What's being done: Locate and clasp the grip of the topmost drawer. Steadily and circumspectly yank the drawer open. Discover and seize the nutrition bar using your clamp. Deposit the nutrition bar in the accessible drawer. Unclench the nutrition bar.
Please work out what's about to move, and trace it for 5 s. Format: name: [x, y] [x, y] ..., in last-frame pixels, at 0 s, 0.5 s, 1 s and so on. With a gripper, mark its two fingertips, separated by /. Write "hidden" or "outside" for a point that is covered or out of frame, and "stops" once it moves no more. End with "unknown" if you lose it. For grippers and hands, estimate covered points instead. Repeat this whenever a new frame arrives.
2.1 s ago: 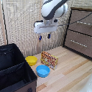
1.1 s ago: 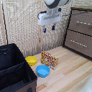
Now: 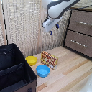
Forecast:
gripper: [57, 28]/[52, 33] [58, 28]/[53, 34] [58, 26]/[54, 33] [60, 21]/[56, 29] [66, 18]/[63, 27] [74, 17]/[71, 26] [77, 19]/[75, 28] [85, 18]/[82, 27] [89, 20]/[86, 29] [89, 22]/[86, 28] [87, 23]/[87, 24]

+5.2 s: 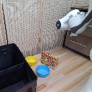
brown fabric drawer with metal handle: [84, 23] [82, 25] [79, 26] [77, 27] [76, 28] stops
gripper: [85, 24]/[85, 25] [78, 26]/[78, 27] [76, 27]/[76, 28] [71, 29]/[70, 31] [70, 29]/[69, 33] [66, 29]/[65, 37] [62, 30]/[60, 38] [63, 27]/[59, 35] [64, 27]/[60, 35] [63, 31]/[57, 38] [60, 36]/[54, 42]

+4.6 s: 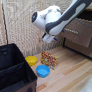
yellow and red nutrition bar box: [49, 60] [49, 60] [49, 60] [49, 60] [49, 60] [49, 60] [50, 60] [52, 58] [52, 49] [50, 40] [53, 32]
gripper: [63, 32]/[57, 39] [60, 36]/[53, 42] [56, 40]/[49, 45] [54, 44]/[48, 49] [53, 50]/[46, 55] [52, 55]/[46, 59] [50, 57]/[47, 59] [50, 55]/[49, 56] [51, 47]/[50, 48] [48, 37]/[47, 38] [51, 30]/[49, 32]

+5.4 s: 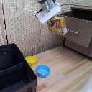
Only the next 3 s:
yellow and red nutrition bar box: [57, 26] [58, 19] [59, 10] [64, 2] hidden hidden [82, 0]
gripper: [55, 24]/[53, 25] [56, 17]/[54, 19] [57, 9]/[55, 10] outside outside outside outside

